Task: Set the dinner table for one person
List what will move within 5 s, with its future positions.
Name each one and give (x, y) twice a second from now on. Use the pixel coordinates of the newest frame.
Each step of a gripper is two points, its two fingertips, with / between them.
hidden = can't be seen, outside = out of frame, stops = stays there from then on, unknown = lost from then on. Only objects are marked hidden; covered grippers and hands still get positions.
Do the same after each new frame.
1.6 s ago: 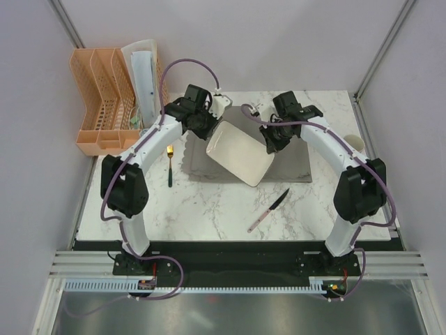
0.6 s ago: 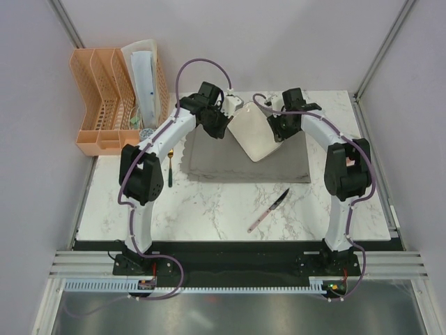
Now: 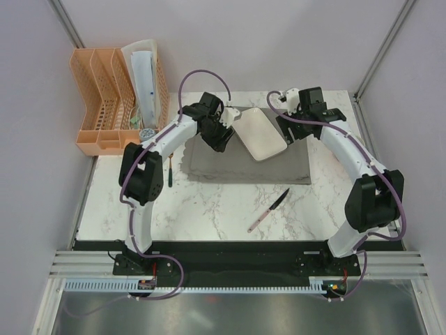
robot's left gripper: (216, 143)/(224, 151) (206, 141)/(220, 155) (212, 140)/(226, 152) (209, 127)/(224, 139) (204, 128)/(220, 141) (185, 126)/(203, 139) (178, 141)/(196, 154) (179, 142)/(197, 155) (180, 143)/(198, 156) (186, 149)/(202, 162) (190, 153)/(205, 165)
robot's right gripper: (286, 139)/(302, 130) (276, 149)/(291, 138) (264, 130)/(277, 121) (265, 149)/(277, 139) (251, 153)/(262, 142) (241, 160)/(251, 149) (240, 153)/(249, 142) (249, 145)/(255, 139) (255, 142)/(255, 142) (257, 139)/(257, 139) (263, 154)/(263, 154)

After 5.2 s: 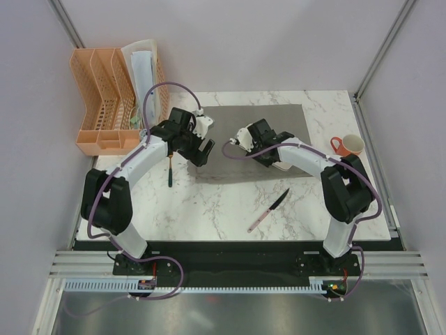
robot's left gripper: (190, 150)/(206, 162) (192, 148)/(208, 160) (191, 130)/(208, 143) (223, 121)/(234, 131) (231, 134)/(239, 143) (237, 143)/(243, 151) (240, 146)/(246, 155) (234, 138)/(241, 149) (226, 125)/(235, 137) (231, 133)/(239, 145) (234, 137)/(242, 149)
robot's right gripper: (266, 160)/(266, 160) (259, 160)/(271, 146) (268, 159)/(282, 148) (281, 161)/(290, 155) (282, 170)/(290, 167) (291, 161)/(299, 159) (293, 167)/(300, 165) (291, 163)/(298, 162) (291, 163)/(298, 162) (290, 164)/(297, 164) (289, 162)/(300, 160)

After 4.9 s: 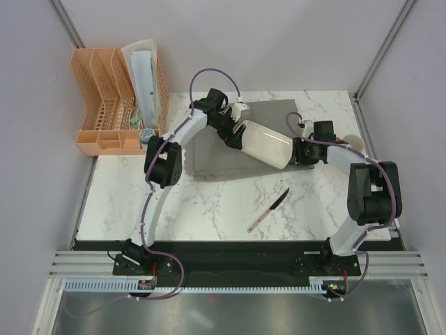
cream rectangular plate: (263, 144) (262, 144) (262, 144) (261, 142) (260, 144) (259, 147) (251, 152) stops
robot's left gripper: (234, 137)/(242, 149) (234, 138)/(242, 149) (234, 139)/(241, 149) (232, 140)/(232, 140) (231, 147)/(231, 147) (227, 162)/(227, 162) (233, 153)/(233, 153) (227, 146)/(228, 148) (195, 115)/(211, 124) (208, 128)/(208, 128) (207, 139)/(207, 139)
robot's right gripper: (290, 162)/(299, 161) (286, 154)/(298, 152) (284, 159)/(292, 159) (289, 155)/(289, 155) (292, 156)/(292, 156) (290, 143)/(290, 143) (269, 141)/(269, 141) (273, 142)/(279, 139) (279, 135)/(289, 131) (283, 128)/(283, 128) (292, 134)/(292, 134)

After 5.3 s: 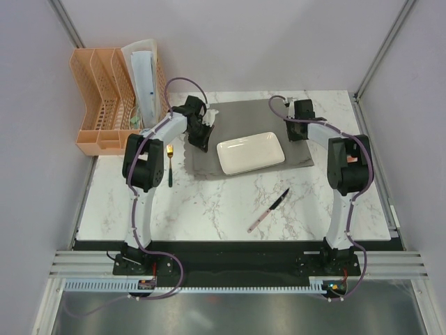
cream rectangular plate: (251, 153) (250, 162) (250, 168) (249, 169) (249, 169) (249, 169) (249, 169) (250, 169) (252, 170) stops
gray cloth placemat: (246, 139) (247, 146) (247, 151) stops
robot's left gripper: (207, 151)/(207, 151) (206, 156)/(206, 156) (204, 164)/(204, 164) (201, 157)/(201, 157) (197, 146)/(197, 146) (206, 172)/(217, 174) (211, 172)/(222, 173) (217, 170)/(222, 170) (219, 172)/(219, 172) (220, 174)/(226, 173) (221, 175)/(224, 175)
robot's right gripper: (292, 138)/(292, 138) (294, 151)/(294, 151) (294, 153)/(294, 153) (294, 158)/(294, 158) (303, 146)/(303, 146) (278, 168)/(289, 162) (275, 173)/(284, 170) (276, 169)/(281, 168) (281, 168)/(281, 168) (275, 169)/(283, 167) (277, 169)/(282, 167)

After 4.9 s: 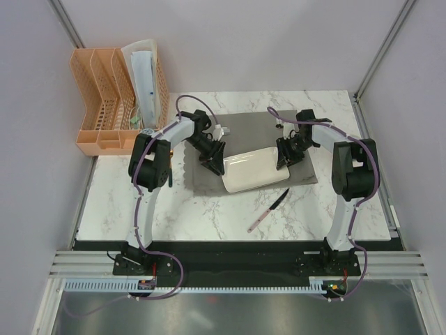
cream rectangular plate: (255, 170) (255, 170) (253, 169) (252, 169) (251, 170) (250, 170) (249, 167) (248, 161) (246, 155) stops
robot's left gripper: (221, 174)/(225, 174) (220, 175)/(224, 175) (216, 173)/(221, 173) (217, 170)/(222, 170) (221, 170)/(221, 170) (222, 168)/(222, 168) (220, 158)/(220, 158) (219, 152)/(220, 152) (217, 147)/(217, 147) stops
robot's right gripper: (277, 169)/(282, 167) (277, 169)/(283, 167) (274, 169)/(281, 167) (274, 169)/(280, 167) (278, 169)/(278, 169) (280, 172)/(280, 172) (281, 169)/(281, 169) (280, 166)/(280, 166) (276, 157)/(276, 157) stops

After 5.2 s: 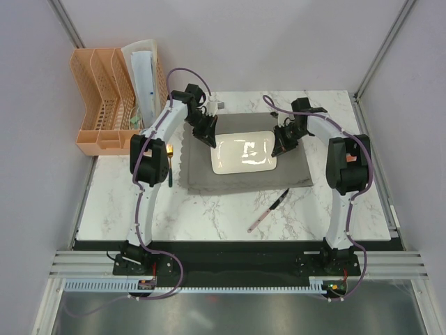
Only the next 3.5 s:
robot's left gripper: (215, 147)/(215, 147) (214, 147)/(218, 148) (213, 147)/(224, 151) (213, 147)/(224, 151) (199, 130)/(213, 142) (196, 128)/(210, 139) (201, 160)/(214, 166) (203, 158)/(217, 163)
robot's right gripper: (274, 155)/(274, 155) (271, 154)/(271, 154) (264, 154)/(269, 152) (267, 152)/(267, 152) (262, 156)/(269, 153) (263, 157)/(271, 153) (272, 155)/(281, 150) (269, 153)/(275, 151)

